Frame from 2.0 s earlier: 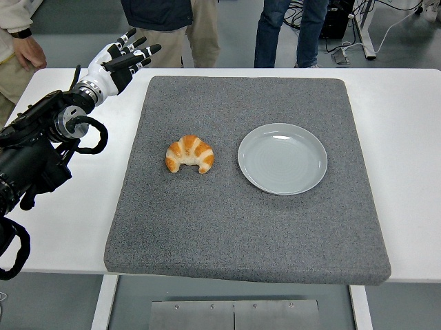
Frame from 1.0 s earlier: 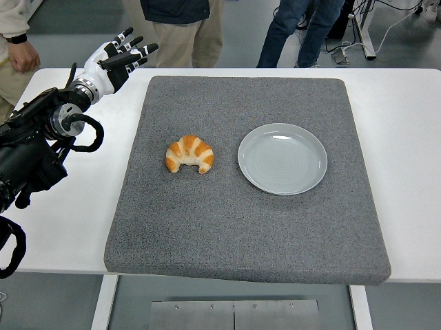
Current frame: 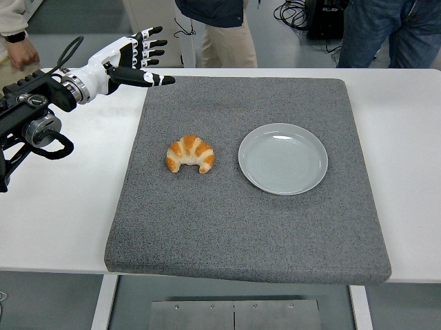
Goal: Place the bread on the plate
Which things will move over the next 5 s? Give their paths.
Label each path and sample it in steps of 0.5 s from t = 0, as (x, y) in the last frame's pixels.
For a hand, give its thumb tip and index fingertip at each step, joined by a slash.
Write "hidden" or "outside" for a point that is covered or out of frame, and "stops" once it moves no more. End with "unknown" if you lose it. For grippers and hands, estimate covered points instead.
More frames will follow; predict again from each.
croissant: (189, 153) (189, 153) (189, 153) (189, 153) (190, 153) (190, 153) (190, 152) (189, 150) (188, 143) (180, 93) (175, 57)
black and white robot hand: (174, 80)/(162, 28) (177, 111)/(179, 46) (183, 146)/(196, 81) (188, 166)/(207, 106) (192, 169)/(209, 112) (199, 170)/(214, 115) (196, 166)/(209, 110) (198, 165)/(208, 129) (196, 157)/(206, 132) (186, 107)/(198, 82) (181, 73)/(196, 46)

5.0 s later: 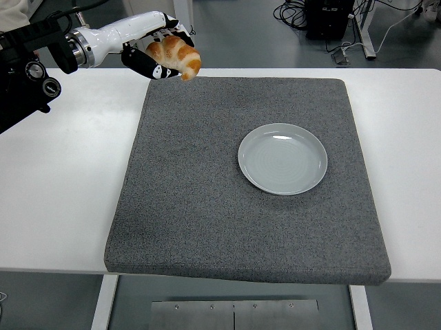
croissant: (173, 57) (216, 52) (270, 80) (276, 95) (272, 112) (277, 129) (272, 151) (265, 162) (264, 162) (266, 160) (268, 159)
black and white robot hand: (179, 73)/(194, 46) (220, 68)/(238, 40) (271, 94)/(293, 70) (275, 109)/(297, 87) (272, 124)/(292, 104) (277, 140)/(299, 122) (272, 161)/(292, 144) (265, 172)/(285, 156) (265, 173)/(284, 156) (266, 173)/(299, 131) (301, 120)/(333, 52)

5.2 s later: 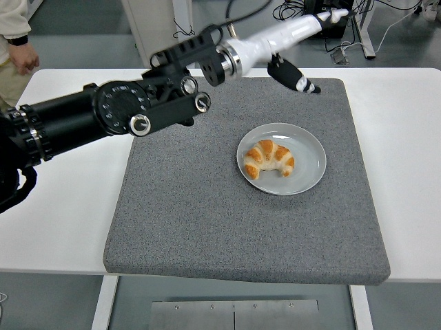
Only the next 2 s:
black and white robot hand: (320, 91)/(350, 12) (273, 8)/(265, 0) outside outside (167, 18)/(143, 6)
human hand with wristwatch on the left: (22, 74)/(30, 74) (26, 73)/(34, 71) (28, 67)/(37, 66) (33, 65)/(40, 64) (37, 65)/(44, 62)

